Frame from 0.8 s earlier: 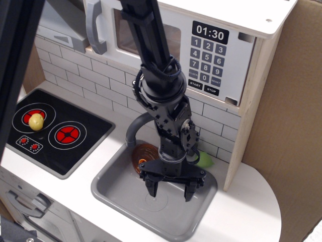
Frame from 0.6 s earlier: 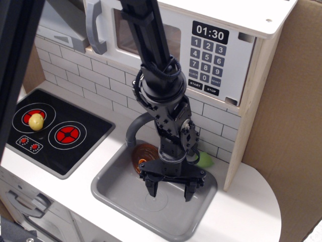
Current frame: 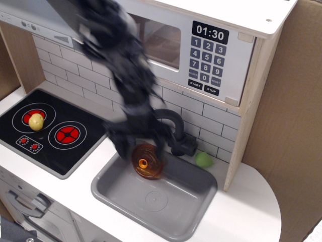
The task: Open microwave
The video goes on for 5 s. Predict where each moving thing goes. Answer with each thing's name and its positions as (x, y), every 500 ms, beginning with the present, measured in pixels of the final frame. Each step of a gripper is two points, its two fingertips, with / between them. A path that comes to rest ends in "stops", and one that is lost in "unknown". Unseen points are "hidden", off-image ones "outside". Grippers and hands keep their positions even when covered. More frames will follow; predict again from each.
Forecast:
white microwave door with gray handle: (164, 47) (164, 47) (164, 47) (164, 47) (164, 47) (164, 47) (164, 47) (161, 52) (155, 61) (152, 66) (150, 68)
black two-finger gripper: (124, 159)/(160, 159) (97, 106)/(132, 109) (84, 75)/(118, 79) (81, 53)/(115, 56) (78, 42)/(112, 46) (82, 43)/(102, 45) (83, 42)/(97, 44) (73, 55)/(85, 57) (60, 74)/(84, 73) (61, 79)/(93, 77) (70, 76)/(104, 73)

